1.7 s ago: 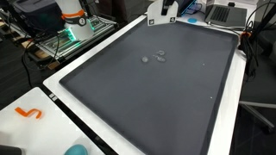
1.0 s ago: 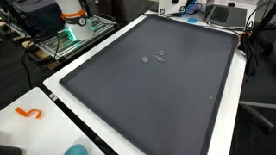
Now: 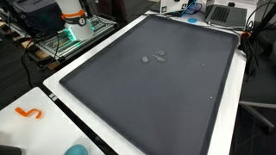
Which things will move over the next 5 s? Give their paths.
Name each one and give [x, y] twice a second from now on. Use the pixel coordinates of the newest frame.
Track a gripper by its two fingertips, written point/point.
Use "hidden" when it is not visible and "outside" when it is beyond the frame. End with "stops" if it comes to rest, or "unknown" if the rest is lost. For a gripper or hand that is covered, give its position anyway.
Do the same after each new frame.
white scraper with markers: [175, 1] [170, 15] [165, 29] [162, 41] [163, 43] [168, 44] [169, 47] [168, 50] [165, 52] [164, 53] [161, 54]
gripper: [177, 1]/[176, 1] [171, 16]/[171, 16] [165, 33]/[165, 32] [161, 44]/[161, 44] [164, 44]/[164, 43] [170, 43]/[169, 43] [171, 47]/[170, 46] [169, 50]/[169, 50] [167, 52]/[166, 52] [165, 53]/[165, 53] [162, 55]/[162, 54]

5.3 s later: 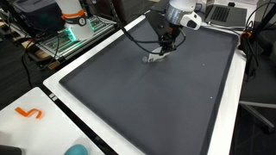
white scraper with markers: [159, 54] [157, 55] [156, 56] [155, 56] [154, 57] [152, 59] [151, 62] [149, 59] [149, 53] [155, 40] [160, 34]
clear oval ice piece: [160, 60] [160, 60] [160, 60] [159, 61] [158, 61] [157, 64] [157, 68] [157, 67] [160, 65] [162, 67] [163, 67]
gripper: [161, 55]/[160, 55] [159, 56]/[158, 56] [157, 57]/[157, 57] [156, 59]/[156, 58] [155, 60]/[155, 59] [153, 62]/[153, 61] [152, 65]/[151, 64] [148, 65]/[148, 64] [150, 56]/[150, 56] [156, 43]/[156, 43] [161, 37]/[161, 36]

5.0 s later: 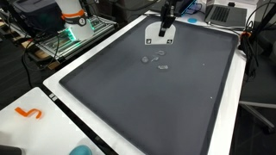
white scraper with markers: [160, 34] [165, 27] [167, 23] [170, 24] [173, 25] [176, 26] [178, 26] [181, 26] [183, 24] [185, 22] [186, 24]
gripper: [161, 37]/[161, 36] [166, 29]/[166, 29] [168, 25]/[168, 25] [171, 25]/[171, 25] [174, 26]/[174, 26] [177, 27]/[177, 27] [179, 28]/[179, 28] [182, 28]/[182, 27] [184, 26]/[184, 26] [186, 24]/[186, 24] [186, 26]/[186, 26]

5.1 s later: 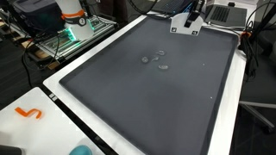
white scraper with markers: [186, 25] [187, 26] [185, 29] [180, 32] [175, 34] [168, 34] [163, 33] [160, 31] [159, 29] [158, 26] [157, 17]
gripper: [186, 27]/[186, 27] [186, 30]/[187, 29] [185, 33]/[185, 32] [180, 36]/[181, 35] [174, 37]/[174, 36] [167, 36]/[167, 36] [162, 35]/[162, 34] [159, 33]/[160, 32] [159, 32]/[160, 32] [157, 29]/[158, 28] [158, 20]/[158, 19]

